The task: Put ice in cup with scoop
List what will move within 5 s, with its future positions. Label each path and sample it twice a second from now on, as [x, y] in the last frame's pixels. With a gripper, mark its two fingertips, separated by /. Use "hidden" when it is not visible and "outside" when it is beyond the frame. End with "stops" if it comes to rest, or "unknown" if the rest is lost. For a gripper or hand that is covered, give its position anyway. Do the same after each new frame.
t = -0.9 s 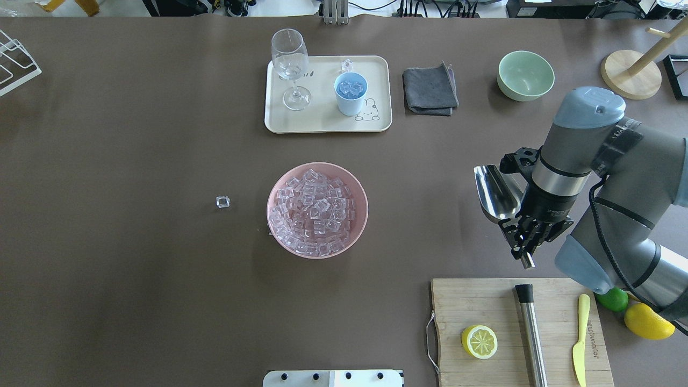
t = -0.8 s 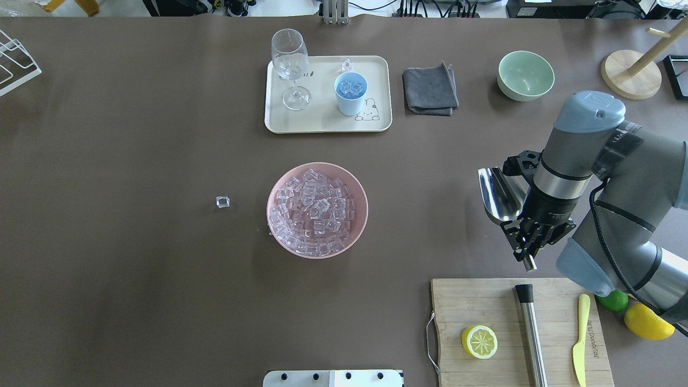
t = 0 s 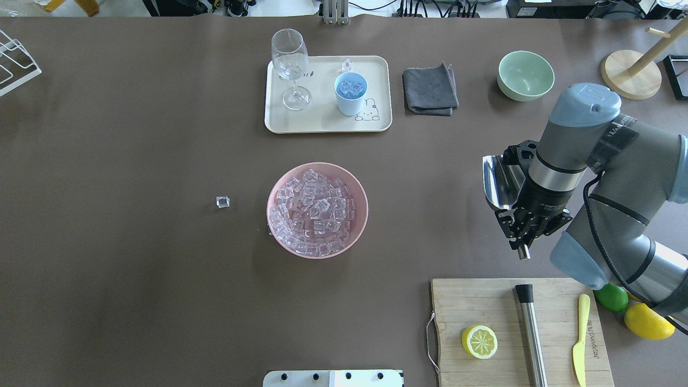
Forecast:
robot's right gripper: [512, 245]/[521, 245] [507, 240]/[517, 239] [504, 237]/[513, 237] [501, 237]/[512, 236] [489, 234]/[523, 232] [486, 227]/[526, 224] [514, 208]/[555, 206] [606, 203]/[647, 195] outside outside outside

